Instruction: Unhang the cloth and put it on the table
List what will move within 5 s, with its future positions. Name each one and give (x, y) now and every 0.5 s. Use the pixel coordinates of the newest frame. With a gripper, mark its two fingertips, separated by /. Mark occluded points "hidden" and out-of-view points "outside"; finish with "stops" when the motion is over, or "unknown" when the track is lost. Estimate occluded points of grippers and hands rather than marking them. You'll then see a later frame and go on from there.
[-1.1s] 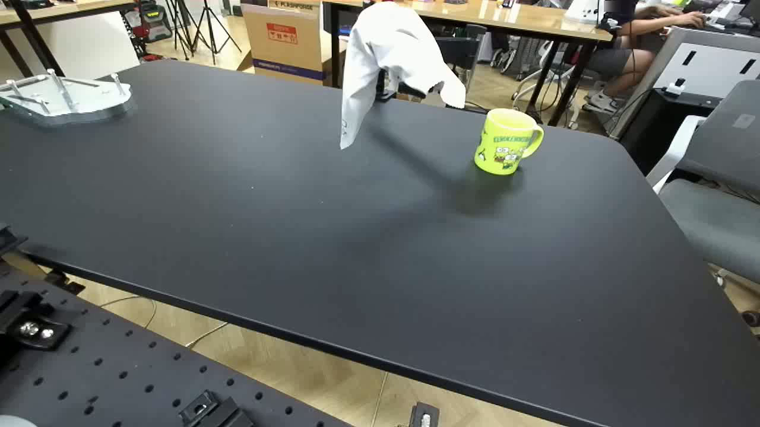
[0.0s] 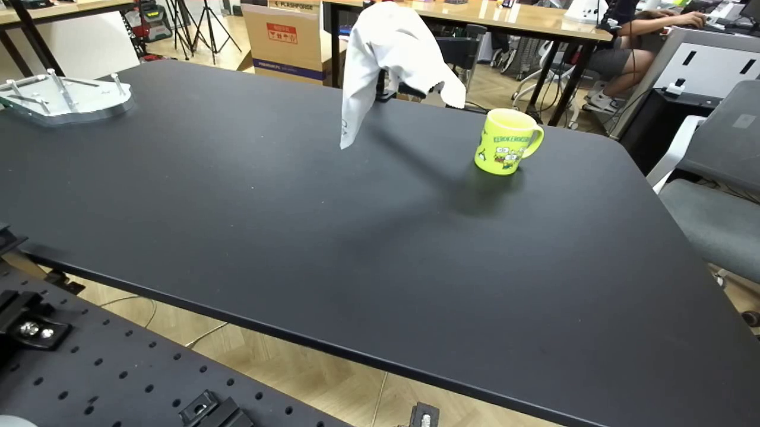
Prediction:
white cloth: (391, 64) (391, 64) (391, 64) (391, 64) (391, 64) (391, 64) (391, 64) (396, 67) (383, 65) (368, 62) (319, 78)
black two-finger gripper: outside outside outside outside outside outside (344, 9)/(424, 15) (368, 25)/(405, 29) (355, 17)/(377, 19) (341, 7)/(347, 7) (297, 16)/(303, 16)

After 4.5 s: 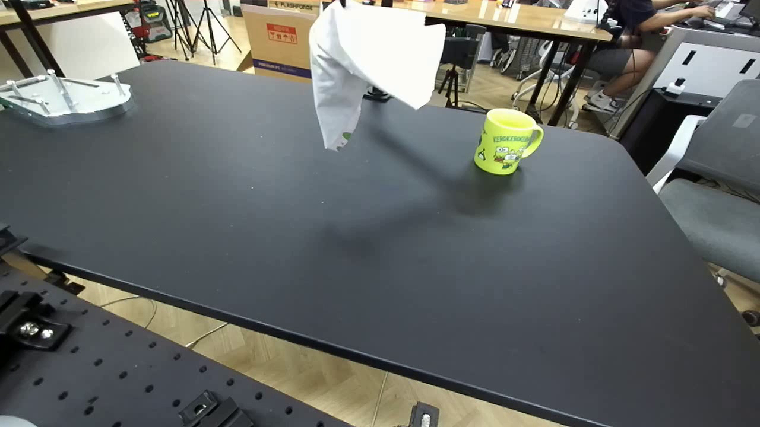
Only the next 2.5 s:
white cloth: (367, 62) (316, 79) (283, 100) (279, 126) (282, 132) (284, 130)
black two-finger gripper: (340, 6)/(346, 6) (294, 16)/(300, 16) (270, 37)/(277, 37) (278, 75)/(286, 74) (265, 89)/(292, 88) (252, 87)/(292, 85)

